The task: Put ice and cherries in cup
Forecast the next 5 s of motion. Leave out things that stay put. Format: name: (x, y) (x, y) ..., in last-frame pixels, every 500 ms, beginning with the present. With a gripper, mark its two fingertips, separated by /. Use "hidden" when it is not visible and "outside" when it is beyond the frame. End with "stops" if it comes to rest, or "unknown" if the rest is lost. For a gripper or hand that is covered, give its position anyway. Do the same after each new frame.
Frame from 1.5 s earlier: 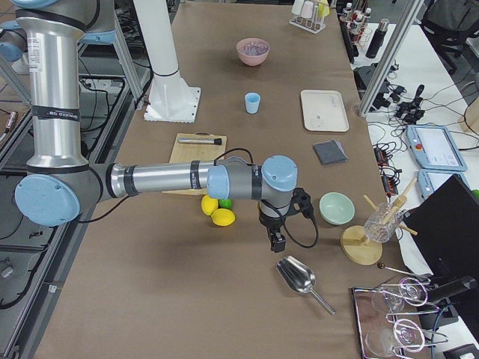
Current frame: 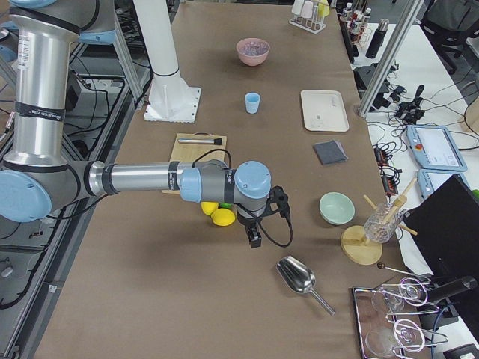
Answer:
robot's left gripper: outside/(263, 0) (270, 4)/(265, 10) (265, 16)/(260, 22) (260, 30)/(255, 37) (253, 40)/(248, 47) (251, 47)/(245, 52) (252, 48)/(245, 53) (252, 50)/(246, 55) (252, 51)/(247, 55) stops

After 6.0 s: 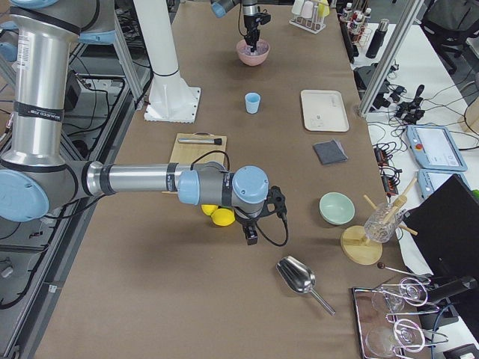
clear ice cube: (253, 51) (254, 69) (256, 87) hidden hidden hidden hidden hidden hidden hidden hidden
robot's left gripper: (253, 53)/(251, 54) (255, 71)/(253, 72) (256, 88)/(255, 90) (257, 94)/(256, 95) (257, 93)/(256, 95) (255, 80)/(252, 84) (258, 58)/(253, 63) (257, 46)/(250, 51) (256, 48)/(249, 53) stops

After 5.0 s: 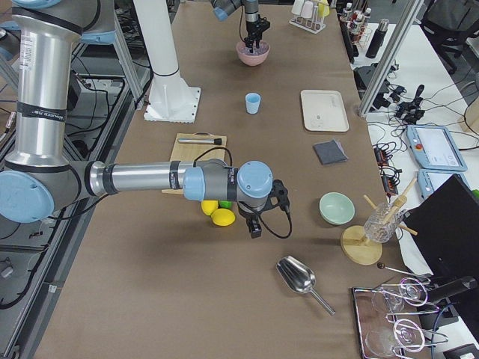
clear ice cube: (254, 51) (254, 51) (254, 51) (257, 51) (259, 52) (258, 66) (255, 82) (253, 93) hidden hidden hidden
robot's left gripper: (255, 50)/(250, 54) (255, 51)/(250, 55) (253, 52)/(251, 54) (254, 47)/(252, 49) (259, 52)/(257, 53) (254, 74)/(253, 75) (253, 90)/(252, 91) (254, 92)/(253, 94) (256, 88)/(253, 92) (262, 67)/(258, 71) (263, 46)/(257, 51)

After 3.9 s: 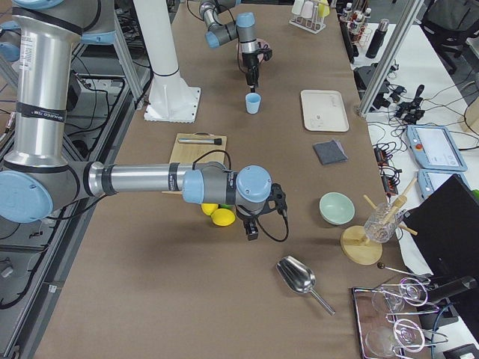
robot's left gripper: (255, 90)/(253, 93) (260, 72)/(256, 76) (264, 49)/(258, 53) (258, 41)/(252, 46) (255, 44)/(251, 49) (254, 46)/(250, 52) (252, 42)/(248, 49) (252, 46)/(248, 53) (253, 48)/(249, 55) (252, 48)/(248, 55) (251, 51)/(248, 56)

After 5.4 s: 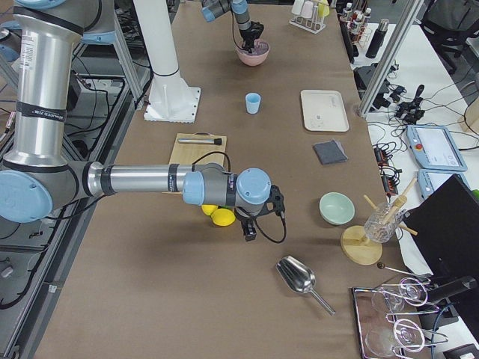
clear ice cube: (249, 52) (249, 52) (249, 52) (249, 52) (249, 52) (249, 52) (250, 51) (253, 49) (255, 47) (256, 60) (257, 71)
robot's left gripper: (251, 50)/(248, 54) (249, 47)/(249, 47) (251, 51)/(250, 52) (253, 48)/(249, 55) (252, 48)/(249, 54) (252, 49)/(249, 55) (252, 49)/(249, 55) (252, 49)/(251, 52) (255, 46)/(253, 49) (256, 58)/(255, 61) (261, 74)/(260, 76)
robot's right gripper: (240, 209)/(246, 234) (239, 209)/(245, 234) (239, 209)/(245, 234) (238, 209)/(244, 235) (238, 209)/(244, 235) (238, 209)/(244, 234) (238, 209)/(244, 234) (238, 209)/(244, 234) (239, 206)/(245, 231) (251, 189)/(257, 213) (265, 167)/(271, 188)

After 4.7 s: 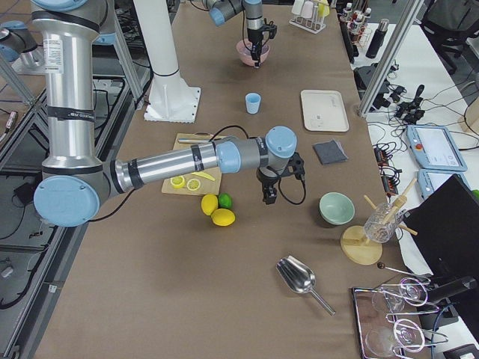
clear ice cube: (257, 67) (256, 76) (256, 85) (256, 91) (256, 93) (255, 95) (255, 96) hidden hidden hidden hidden
dark red cherries: hidden hidden hidden (271, 192) (271, 192) (271, 192) (271, 189) (273, 181) (270, 153) (262, 113) (253, 97)
robot's left gripper: (257, 66)/(256, 68) (262, 80)/(262, 83) (257, 88)/(256, 90) (256, 92)/(255, 94) (256, 94)/(255, 96) (256, 93)/(255, 97) (256, 91)/(254, 97) (256, 89)/(254, 95) (258, 72)/(256, 77) (261, 54)/(257, 60) (262, 48)/(258, 54)
robot's right gripper: (259, 178)/(265, 200) (265, 164)/(272, 183) (261, 163)/(269, 181) (259, 165)/(267, 182) (258, 168)/(266, 185) (264, 179)/(273, 194) (266, 183)/(273, 196) (270, 187)/(270, 187) (270, 150)/(271, 151) (260, 107)/(260, 107) (251, 90)/(251, 90)

